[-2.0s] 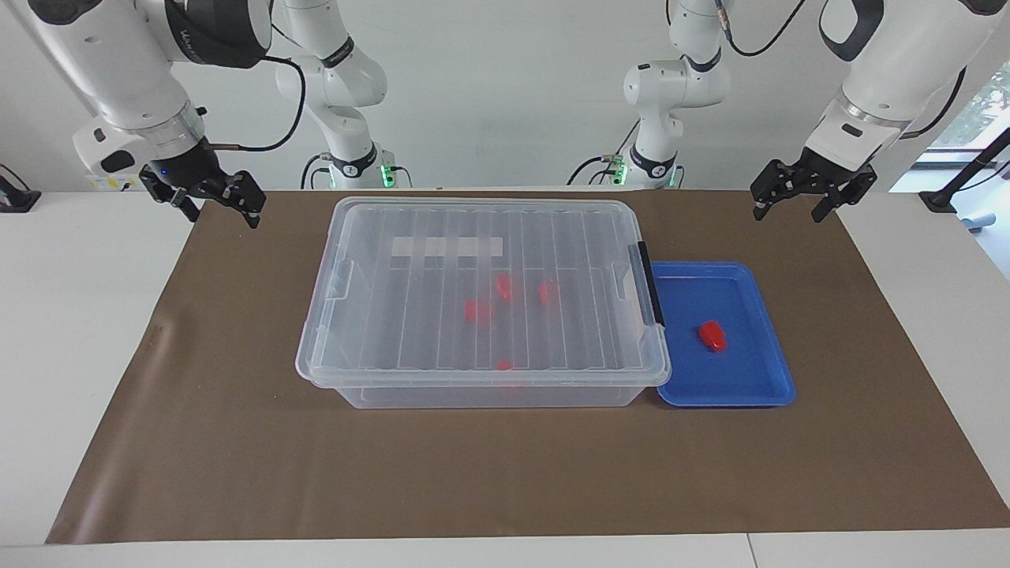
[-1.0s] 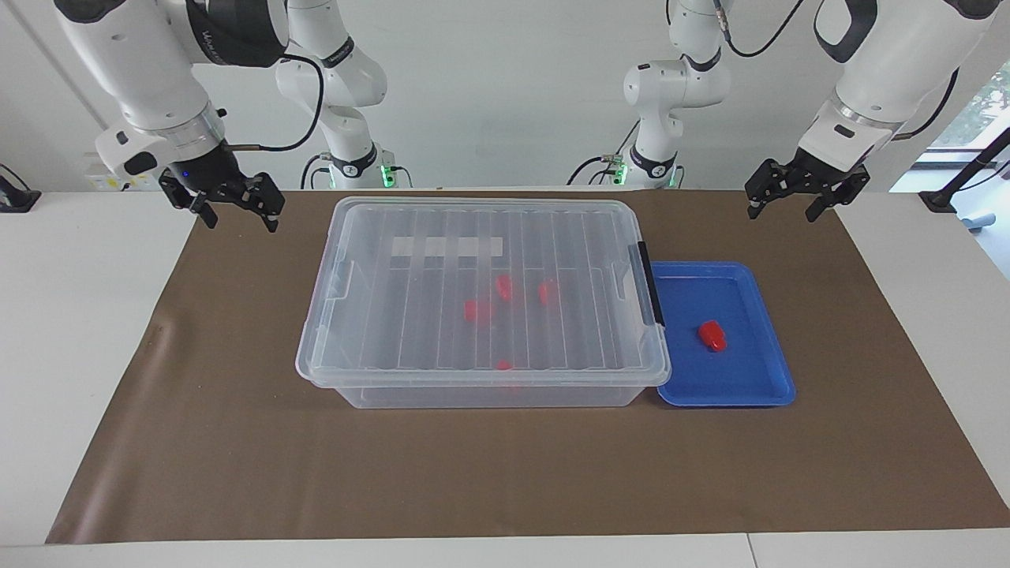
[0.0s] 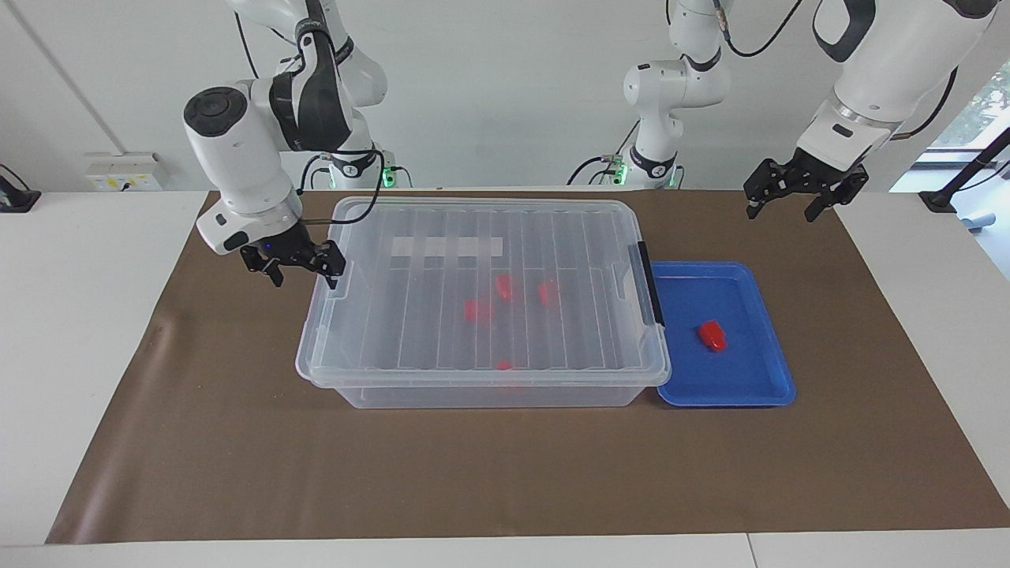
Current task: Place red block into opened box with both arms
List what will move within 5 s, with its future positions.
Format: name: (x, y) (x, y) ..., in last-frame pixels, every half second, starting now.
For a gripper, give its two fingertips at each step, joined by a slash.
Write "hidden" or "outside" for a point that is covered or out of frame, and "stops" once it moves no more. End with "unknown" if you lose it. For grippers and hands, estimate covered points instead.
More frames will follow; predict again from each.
clear plastic lid: (484, 287) (484, 287) (469, 287) (446, 286) (423, 286) (401, 284) (382, 284) (370, 284) stops
red block: (712, 336) (712, 336) (712, 336) (712, 336) (712, 336) (712, 336) (712, 336) (713, 337) (722, 334) (746, 309) (663, 283)
robot's left gripper: (757, 213)/(811, 214) (764, 222)/(819, 224) (757, 261)/(811, 263) (729, 322)/(776, 322) (709, 332)/(751, 329) (700, 333)/(739, 328) (696, 334)/(734, 327) (702, 336)/(725, 332) (712, 335)/(726, 333) (737, 303)/(753, 301) (657, 278)/(676, 279)
robot's right gripper: (282, 283)/(332, 286) (286, 287)/(334, 290) (267, 288)/(316, 290) (239, 289)/(289, 289) (219, 290)/(269, 288) (192, 288)/(244, 285) (176, 287)/(228, 282) (163, 285)/(215, 279) (159, 284)/(213, 279) (183, 282)/(238, 277) (196, 245)/(253, 243)

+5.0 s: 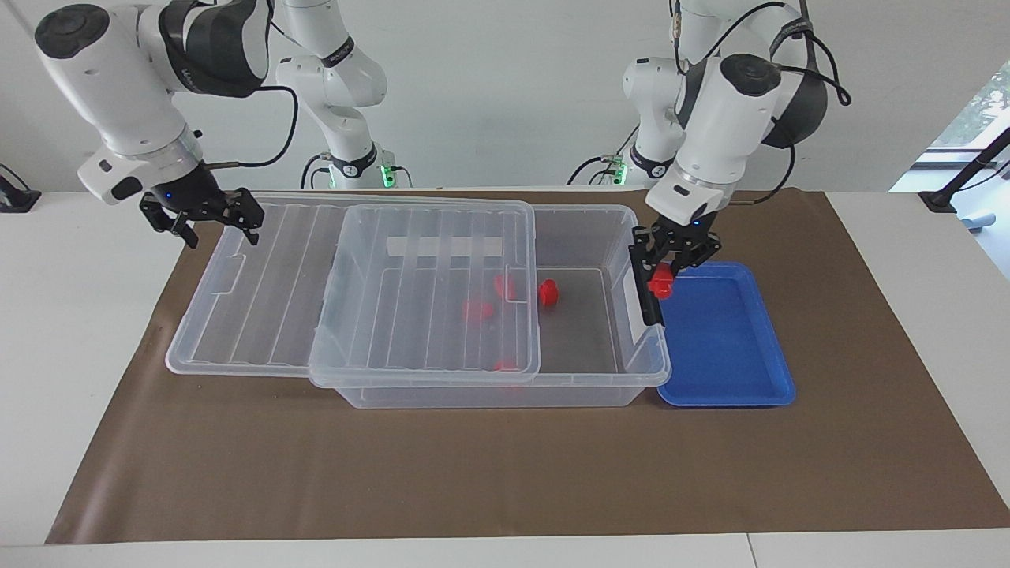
clear plastic lid: (368, 284) (368, 284) (368, 284) (368, 284) (368, 284) (368, 284) (368, 284) (368, 284) (368, 284) (376, 284) (400, 285)
red block: (661, 282) (601, 297) (590, 327) (584, 341) stops
robot's left gripper: (656, 278)/(674, 279) (593, 294)/(610, 296) (582, 326)/(598, 327) (576, 340)/(592, 341) (566, 328)/(610, 332) (579, 284)/(627, 288) (643, 270)/(692, 268) (717, 276)/(766, 273) (761, 246)/(814, 245) (753, 242)/(807, 243) (754, 241)/(807, 242)
robot's right gripper: (196, 244)/(253, 242) (196, 216)/(253, 214) (192, 207)/(249, 206) (195, 208)/(251, 207) (198, 214)/(234, 214) (180, 230)/(181, 230) (173, 247)/(174, 247) (173, 264)/(174, 264) (192, 273)/(193, 273) (206, 276)/(206, 276) (231, 280)/(231, 280)

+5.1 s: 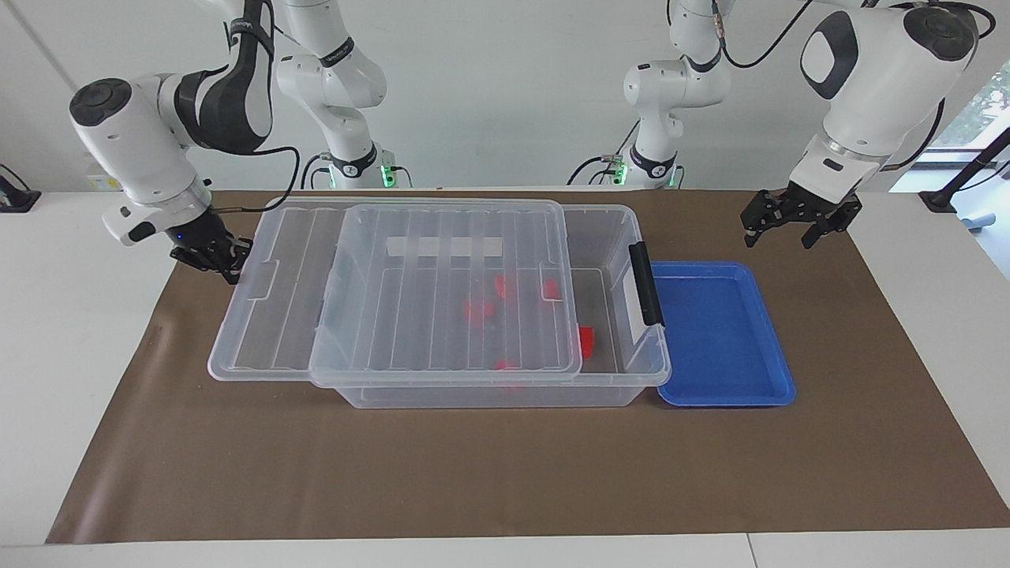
clear plastic lid: (404, 286) (423, 286) (447, 287) (466, 287) (479, 287) stops
robot's right gripper: (234, 280)/(234, 280) (252, 282)/(253, 282) (276, 283)/(276, 283) (295, 282)/(295, 282) (307, 281)/(308, 281) (307, 281)/(307, 281) (294, 258)/(294, 258) (273, 219)/(277, 220) (220, 198)/(265, 204) (218, 207)/(271, 210) (212, 200)/(267, 201)

